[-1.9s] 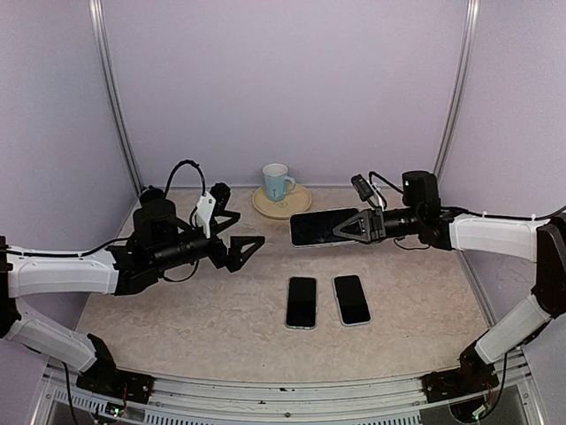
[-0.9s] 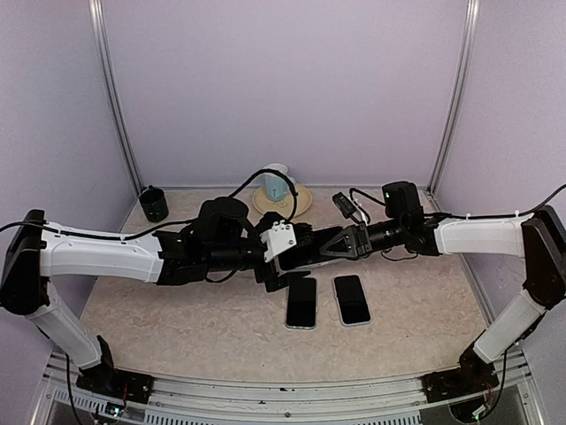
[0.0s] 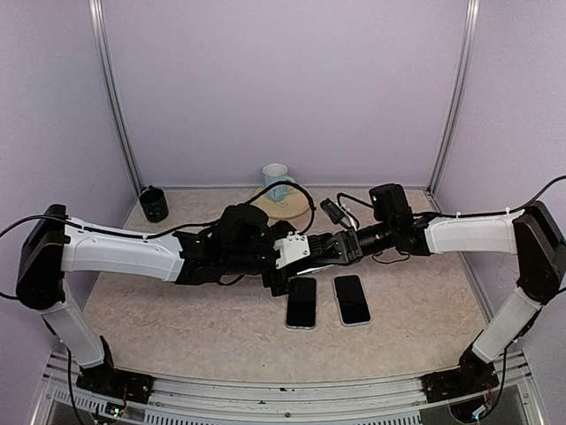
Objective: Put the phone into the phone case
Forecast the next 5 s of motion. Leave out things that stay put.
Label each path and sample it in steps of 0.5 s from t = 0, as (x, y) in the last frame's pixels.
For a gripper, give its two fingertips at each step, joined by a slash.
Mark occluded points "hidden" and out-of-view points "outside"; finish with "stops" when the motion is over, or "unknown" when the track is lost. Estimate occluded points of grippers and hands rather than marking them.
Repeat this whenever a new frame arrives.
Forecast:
black phone in clear case: (304, 254) (304, 254) (301, 257) (298, 260) (287, 266) (267, 274) (256, 282) (251, 290) (249, 294) stops
robot's left gripper: (302, 238)/(311, 281) (303, 240)/(312, 275) (303, 242)/(311, 276) (297, 242)/(308, 274) (276, 252)/(295, 275) (249, 268)/(277, 274) (234, 289)/(263, 290) (233, 296)/(263, 297) stops
robot's right gripper: (311, 260)/(311, 260) (311, 259)/(311, 259) (310, 258)/(311, 259) (321, 241)/(322, 243) (334, 232)/(338, 235) (337, 233)/(342, 236) stops

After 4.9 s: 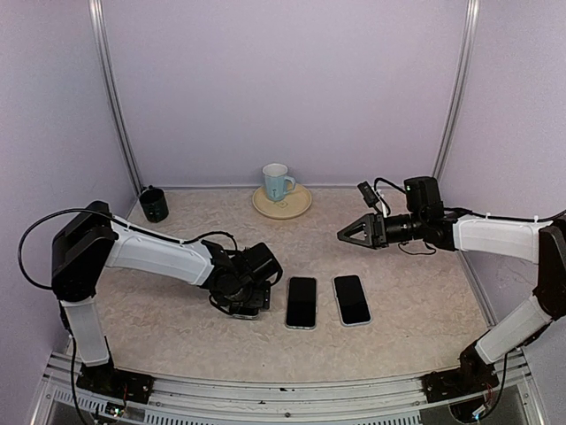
black phone in clear case: (248, 296) (247, 296) (247, 298) (248, 301) (249, 302) (249, 302) (239, 303) (238, 304) (241, 303) (248, 302) (248, 302)
robot's left gripper: (234, 299)/(264, 300) (235, 300)/(265, 301) (236, 300)/(264, 302) (235, 300)/(266, 302) (234, 300)/(265, 300) (234, 301)/(264, 299) (217, 300)/(254, 300) (216, 291)/(253, 292) (218, 297)/(254, 298) (222, 295)/(259, 296) (214, 235)/(252, 232)
robot's right gripper: (339, 235)/(345, 238) (339, 235)/(345, 238) (339, 236)/(345, 238) (339, 236)/(345, 239) (339, 237)/(345, 239) (339, 238)/(345, 240) (339, 241)/(350, 243) (343, 243)/(357, 244) (344, 244)/(357, 245) (343, 240)/(357, 241) (349, 239)/(370, 235)

